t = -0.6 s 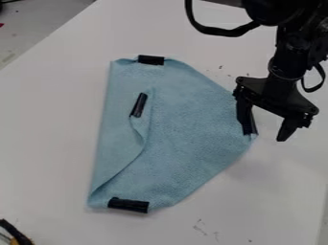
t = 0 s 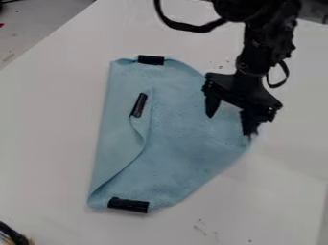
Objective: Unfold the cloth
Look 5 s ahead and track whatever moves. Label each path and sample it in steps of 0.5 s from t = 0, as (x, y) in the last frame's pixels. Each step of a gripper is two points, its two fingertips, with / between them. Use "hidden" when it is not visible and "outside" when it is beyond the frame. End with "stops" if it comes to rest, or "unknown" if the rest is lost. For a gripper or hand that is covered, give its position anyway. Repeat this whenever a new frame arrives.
black robot gripper: (210, 117)/(247, 135) (177, 111)/(211, 126) (143, 105)/(175, 117) (126, 100)/(157, 111) (119, 96)/(150, 107) (114, 93)/(145, 104) (119, 96)/(150, 107) (131, 99)/(158, 109) (140, 102)/(152, 107) (136, 100)/(141, 101) (99, 96)/(104, 97)

